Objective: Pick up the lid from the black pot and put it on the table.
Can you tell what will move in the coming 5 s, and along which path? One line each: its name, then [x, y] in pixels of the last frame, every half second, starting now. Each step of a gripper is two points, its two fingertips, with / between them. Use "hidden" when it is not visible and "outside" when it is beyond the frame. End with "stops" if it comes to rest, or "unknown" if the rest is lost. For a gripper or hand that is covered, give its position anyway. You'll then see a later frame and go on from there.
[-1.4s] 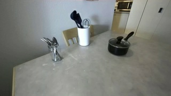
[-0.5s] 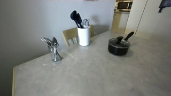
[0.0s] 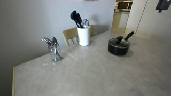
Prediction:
gripper: [158, 9]/[163, 8] [151, 9]/[151, 12] [141, 13]/[140, 15] [140, 12]/[140, 15] [127, 17]/[131, 21] [117, 26]/[122, 31] [116, 28]/[122, 33] [119, 32]/[127, 35] [117, 30]/[126, 32] [116, 36]/[124, 39] [115, 39]/[122, 41]

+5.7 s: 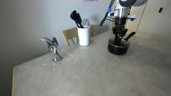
glass lid with black knob: [119, 42] [121, 40] [118, 39] [114, 38] [110, 37] [107, 38] [105, 38] [103, 38] [103, 39] [99, 46] [92, 59]
gripper: [116, 40]/[119, 41] [119, 38]/[121, 39] [119, 33]/[122, 33] [114, 31]/[115, 31] [106, 35]/[107, 36] [103, 37]/[104, 38] [102, 36]/[103, 37] [100, 35]/[102, 36] [101, 36]/[103, 36] [93, 41]/[94, 42] [89, 54]/[89, 56]

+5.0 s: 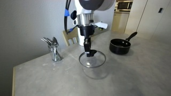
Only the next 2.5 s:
glass lid with black knob: [92, 59] [95, 69] [96, 66] [96, 63] stops
gripper: [89, 54]/[89, 56] [94, 64]/[92, 67] [95, 60]/[94, 63] [94, 58]/[92, 61] [92, 51]/[89, 57] [89, 37]/[89, 43]

